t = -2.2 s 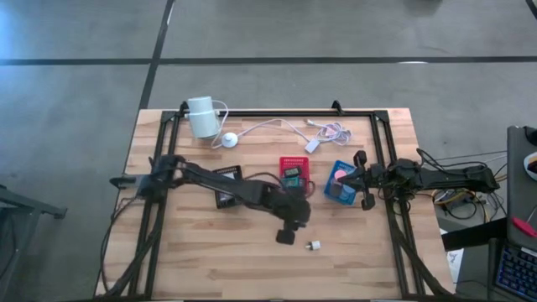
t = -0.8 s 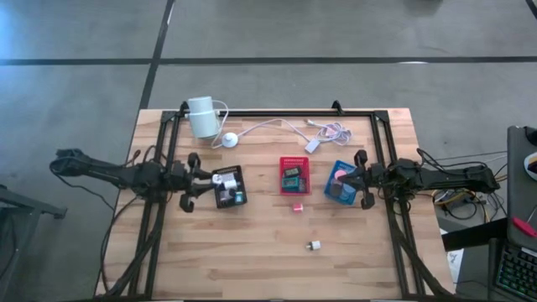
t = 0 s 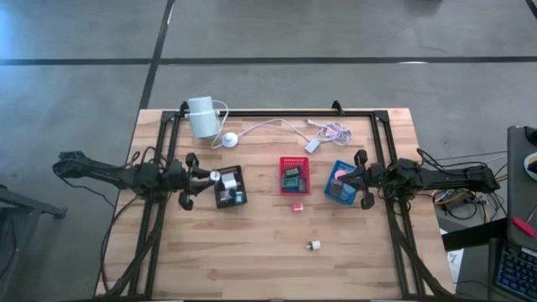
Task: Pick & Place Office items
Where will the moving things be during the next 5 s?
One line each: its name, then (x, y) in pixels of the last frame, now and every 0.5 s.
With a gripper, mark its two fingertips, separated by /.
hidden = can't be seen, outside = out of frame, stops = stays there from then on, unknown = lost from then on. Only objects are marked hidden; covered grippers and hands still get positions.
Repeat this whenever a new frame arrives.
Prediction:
teal and white charger: (215, 176) (223, 173) (230, 177) hidden hidden hidden hidden (229, 178) stops
robot's left gripper: (216, 176)/(215, 183) (225, 171)/(228, 177) (233, 174)/(236, 180) (231, 174)/(233, 180) (230, 173)/(234, 182) (235, 168)/(240, 181) (231, 174)/(232, 177) (226, 179)/(226, 179) (225, 183)/(225, 184) stops

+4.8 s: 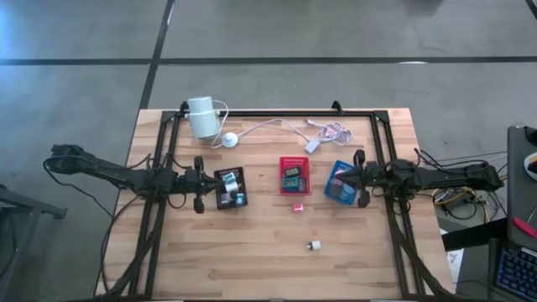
robot's left gripper: (225, 183)/(225, 184) (225, 183)/(225, 184) (225, 183)/(225, 184) (225, 183)/(225, 184) (225, 181)/(225, 182) (225, 181)/(225, 182) (225, 181)/(225, 182) (225, 181)/(225, 182) (225, 181)/(225, 181) (225, 175)/(225, 176) (222, 156)/(222, 157)
robot's right gripper: (334, 177)/(334, 177) (336, 184)/(336, 184) (329, 209)/(329, 209) (324, 243)/(321, 236) (317, 255)/(311, 238) (316, 256)/(311, 239) (314, 232)/(311, 216) (318, 170)/(317, 153) (318, 158)/(315, 142) (310, 140)/(310, 123) (316, 138)/(317, 121)

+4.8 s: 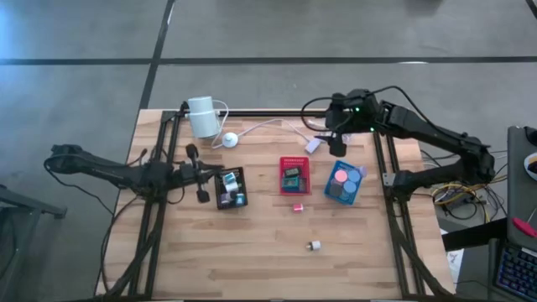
white rectangular block: (312, 146) (312, 146) (312, 146) (312, 146) (312, 146) (312, 145) (308, 141) (310, 140) (325, 144) (334, 152) (337, 165)
robot's left gripper: (225, 168)/(225, 168) (220, 150)/(220, 151) (222, 153)/(222, 154) (228, 162)/(228, 162) (230, 165)/(230, 165) stops
robot's right gripper: (315, 137)/(316, 119) (315, 142)/(315, 126) (309, 145)/(308, 130) (308, 147)/(303, 135) (316, 150)/(308, 137) (315, 152)/(309, 142) (314, 147)/(311, 142) (303, 143)/(301, 137) (318, 145)/(315, 137) (339, 160)/(336, 152) (338, 171)/(335, 163)

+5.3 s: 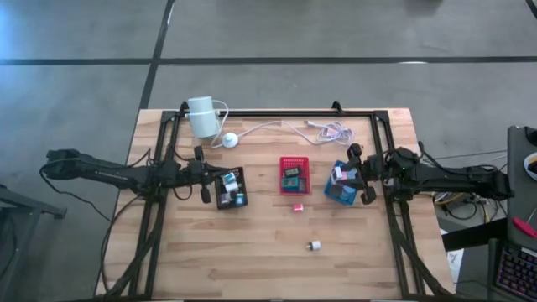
white rectangular block: (338, 173) (339, 175) (335, 165) (319, 156) hidden hidden hidden hidden (300, 179) stops
robot's right gripper: (336, 179)/(334, 171) (337, 182)/(335, 173) (335, 176)/(334, 168) (321, 160)/(322, 152) (297, 168)/(298, 161) (295, 181)/(296, 174) (296, 183)/(297, 174) (295, 181)/(295, 169) (315, 191)/(313, 181) (332, 190)/(332, 190) (338, 191)/(338, 191)

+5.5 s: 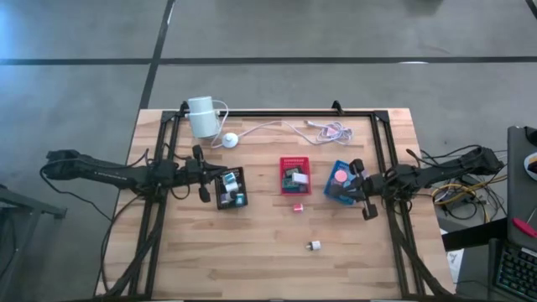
small white plug adapter: (314, 245) (314, 245) (314, 245) (314, 245) hidden hidden hidden hidden (300, 241) (312, 213) (318, 202)
robot's right gripper: (337, 193)/(337, 193) (336, 193)/(336, 193) (327, 206)/(327, 206) (319, 236)/(316, 225) (316, 253)/(313, 235) (315, 255)/(312, 240) (315, 251)/(312, 240) (312, 251)/(310, 245) (303, 246)/(301, 239) (312, 219)/(310, 211) (317, 199)/(316, 192)

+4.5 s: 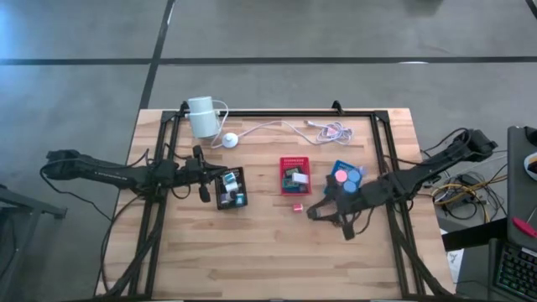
small white plug adapter: (312, 213) (318, 202) (325, 190) (325, 188) (325, 186) (317, 184) (305, 182) (294, 177) (284, 171) (276, 169) (274, 165)
robot's left gripper: (228, 169)/(228, 169) (228, 169)/(228, 169) (228, 168)/(228, 169) (228, 169)/(228, 169) (228, 168)/(228, 168) (235, 176)/(235, 177) (256, 173)/(257, 184) (270, 171)/(272, 184) (274, 173)/(276, 184) (272, 169)/(274, 179) (271, 163)/(273, 173)
robot's right gripper: (312, 219)/(310, 211) (317, 199)/(316, 192) (323, 196)/(322, 189) (325, 191)/(325, 184) (325, 190)/(324, 183) (319, 189)/(318, 182) (307, 188)/(305, 181) (289, 179)/(288, 173) (279, 176)/(278, 170) (275, 174)/(274, 168) (272, 173)/(271, 167)

